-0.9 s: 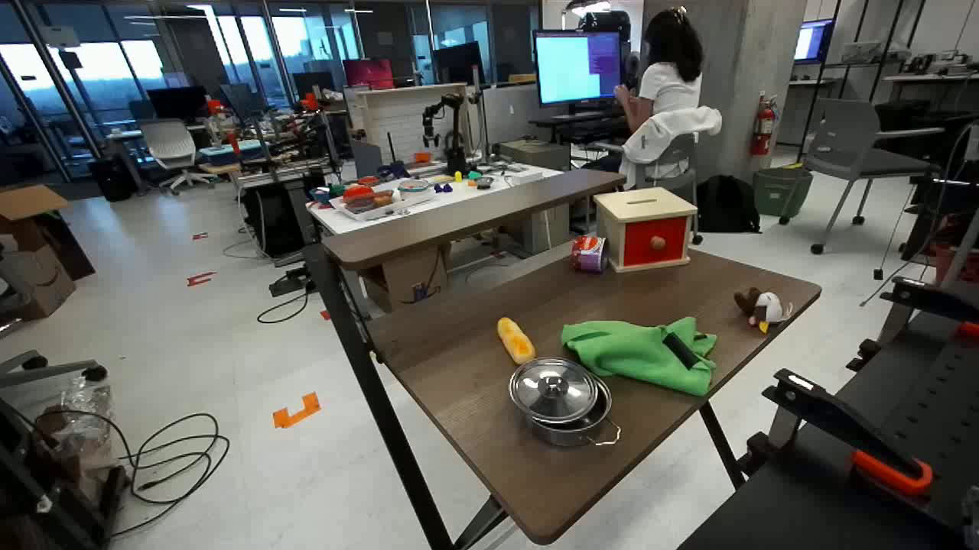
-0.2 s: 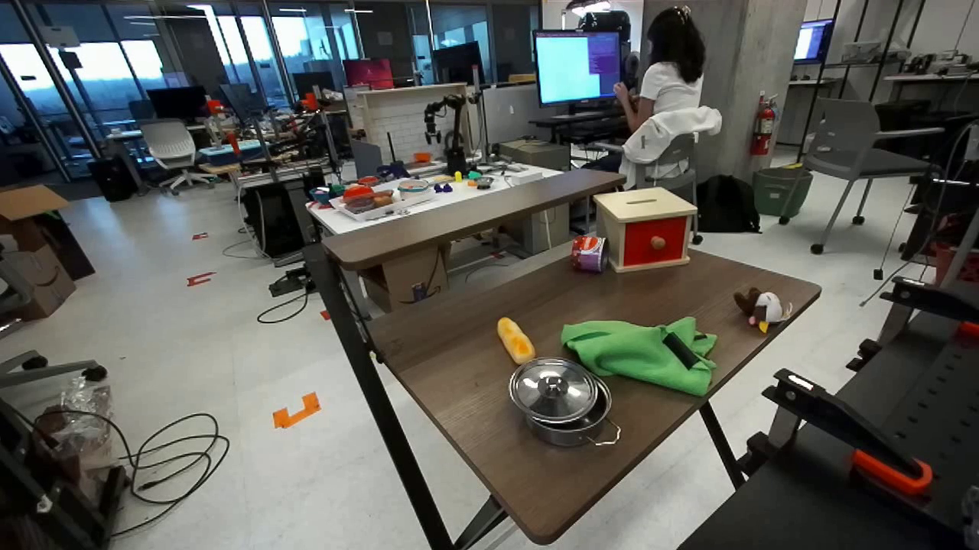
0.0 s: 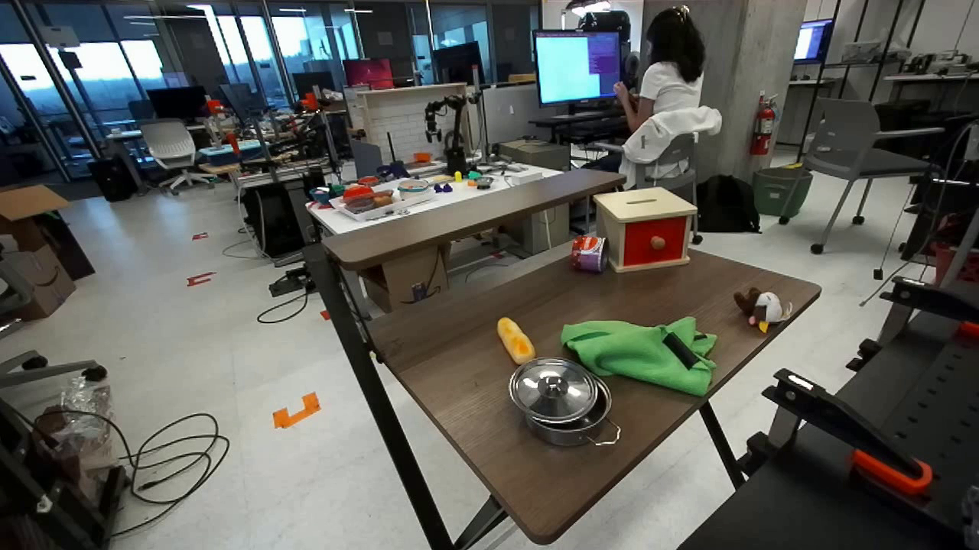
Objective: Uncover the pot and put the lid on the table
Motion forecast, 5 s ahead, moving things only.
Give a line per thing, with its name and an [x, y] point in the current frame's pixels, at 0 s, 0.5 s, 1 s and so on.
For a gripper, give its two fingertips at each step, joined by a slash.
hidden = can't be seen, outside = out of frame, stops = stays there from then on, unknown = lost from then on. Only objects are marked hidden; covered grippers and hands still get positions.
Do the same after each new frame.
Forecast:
round steel pot lid: [552, 390] [552, 390] [552, 390] [552, 390] [552, 390] [552, 390] [552, 390] [552, 390] [553, 390] [553, 390] [553, 366]
gripper: outside [770, 30]/[743, 42] [668, 141]/[632, 164] [641, 212]/[606, 243] [641, 272]/[608, 312] [612, 299]/[578, 343] [591, 325]/[557, 372] [577, 341]/[543, 389] [563, 363]/[543, 392] [558, 377]/[550, 388] [553, 359]/[546, 369]

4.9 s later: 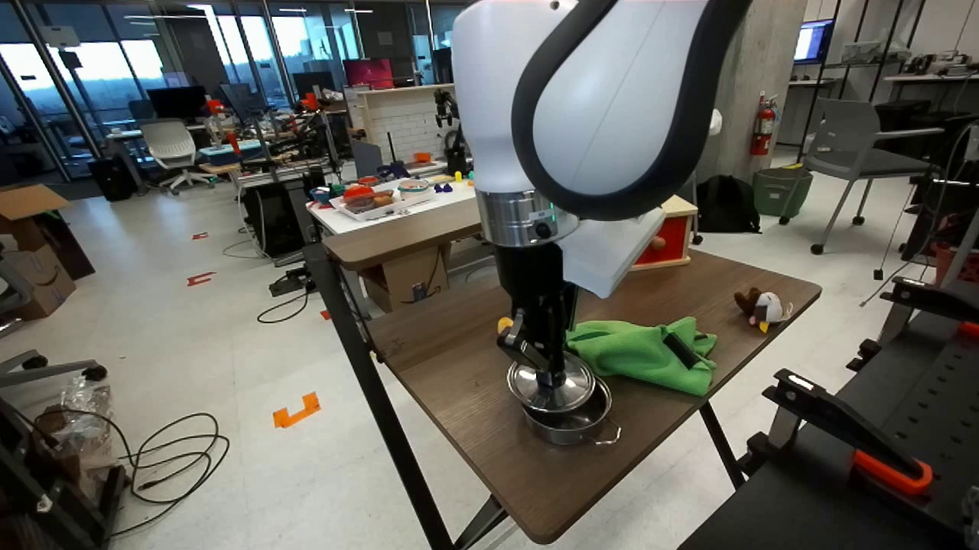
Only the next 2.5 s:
round steel pot lid: [551, 380] [568, 273] [584, 270] [601, 274] [583, 295] [571, 308]
gripper: [555, 368]/[548, 378] [571, 263]/[563, 270] [609, 226]/[601, 231] [613, 259]/[605, 264] [587, 288]/[580, 294] [576, 303]/[569, 308]

